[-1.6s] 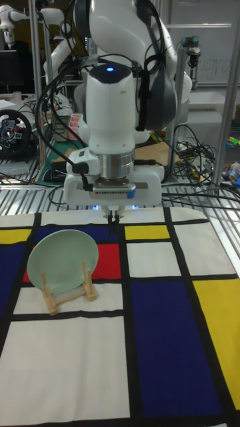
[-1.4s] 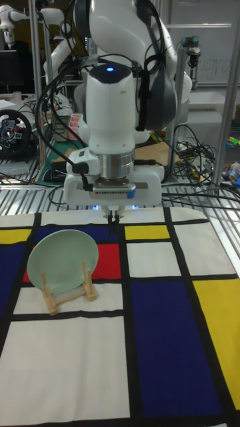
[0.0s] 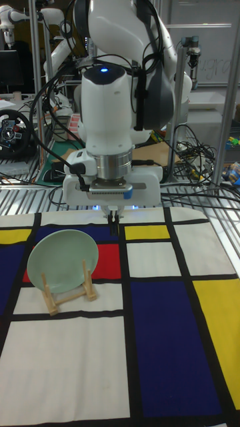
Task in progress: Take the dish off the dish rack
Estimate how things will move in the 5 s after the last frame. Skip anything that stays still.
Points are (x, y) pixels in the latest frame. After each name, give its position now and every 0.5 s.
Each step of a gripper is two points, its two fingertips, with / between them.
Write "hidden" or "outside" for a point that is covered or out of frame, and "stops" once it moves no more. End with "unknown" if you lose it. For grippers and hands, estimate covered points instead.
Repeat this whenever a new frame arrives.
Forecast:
robot gripper: (112, 235)/(117, 235) (112, 235)/(116, 235) (111, 235)/(115, 235) (109, 237)/(114, 237) (107, 239)/(112, 239) (106, 240)/(111, 240) (106, 243)/(111, 243) (105, 245)/(110, 245) (105, 250)/(109, 251) (104, 256)/(108, 257) (101, 257)/(106, 258)

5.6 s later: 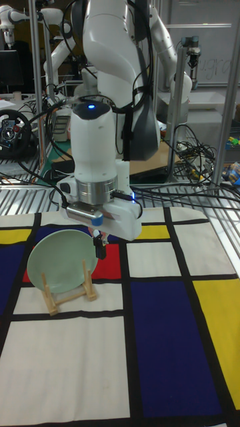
robot gripper: (99, 257)/(103, 259) (99, 255)/(103, 256) (99, 253)/(102, 254) (99, 253)/(102, 254) (92, 250)/(99, 254) (86, 246)/(96, 253) (79, 243)/(92, 252) (73, 240)/(89, 251) (66, 237)/(85, 250) (60, 233)/(82, 250) (53, 230)/(79, 249)

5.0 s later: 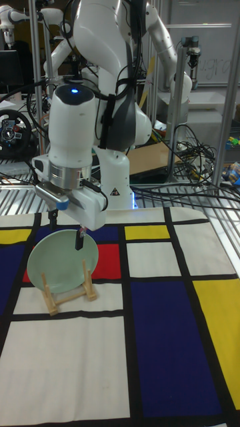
pale green plate: (63, 261) (63, 261) (63, 261) (63, 261) (63, 261) (63, 260) (67, 261) (73, 263) (73, 259) (71, 254) (70, 248)
wooden dish rack: (64, 281) (65, 281) (65, 280) (65, 280) (66, 280) (66, 280) (69, 282) (75, 285) (76, 287) stops
robot gripper: (53, 230)/(79, 249) (53, 231)/(74, 247) (52, 232)/(69, 245) (51, 233)/(65, 243) (50, 234)/(60, 240) (50, 235)/(55, 238) (54, 236)/(57, 238) (61, 237)/(64, 240) (61, 231)/(64, 235) (59, 224)/(62, 228) (57, 217)/(60, 221)

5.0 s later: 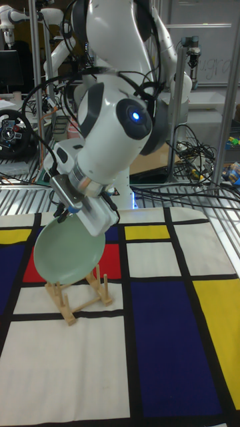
pale green plate: (70, 248) (70, 242) (78, 237) (92, 235) (112, 239) (132, 243) (143, 249) (151, 260) (159, 271) (161, 273) (161, 273)
robot gripper: (57, 217)/(60, 221) (56, 207)/(60, 211) (61, 203)/(64, 206) (70, 203)/(74, 207) (85, 209)/(90, 212) (101, 215)/(105, 217) (110, 222)/(115, 224) (118, 234)/(122, 236) (126, 245)/(130, 248) (127, 247)/(132, 249) (128, 247)/(132, 249)

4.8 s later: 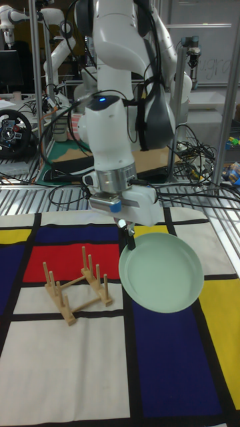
pale green plate: (162, 272) (161, 274) (160, 275) (160, 276) (160, 281) (160, 286) (160, 291) (160, 297) (160, 298) (159, 299) (159, 300)
robot gripper: (128, 247)/(132, 249) (128, 247)/(132, 250) (128, 248)/(132, 251) (128, 249)/(132, 251) (129, 254)/(133, 256) (130, 259)/(134, 261) (130, 264)/(135, 266) (132, 270)/(136, 272) (131, 269)/(135, 271) (131, 268)/(135, 270) (130, 267)/(134, 269)

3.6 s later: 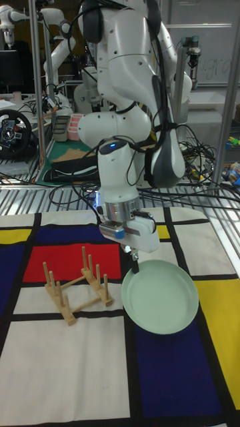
pale green plate: (160, 297) (160, 298) (159, 299) (159, 300) (159, 301) (158, 302) (158, 303) (157, 304) (157, 305) stops
robot gripper: (132, 270)/(136, 272) (131, 269)/(135, 271) (131, 268)/(134, 270) (130, 267)/(134, 269) (129, 266)/(133, 268) (129, 265)/(132, 266) (128, 264)/(132, 265) (127, 263)/(131, 264) (127, 262)/(130, 263) (126, 261)/(130, 262) (125, 260)/(128, 261)

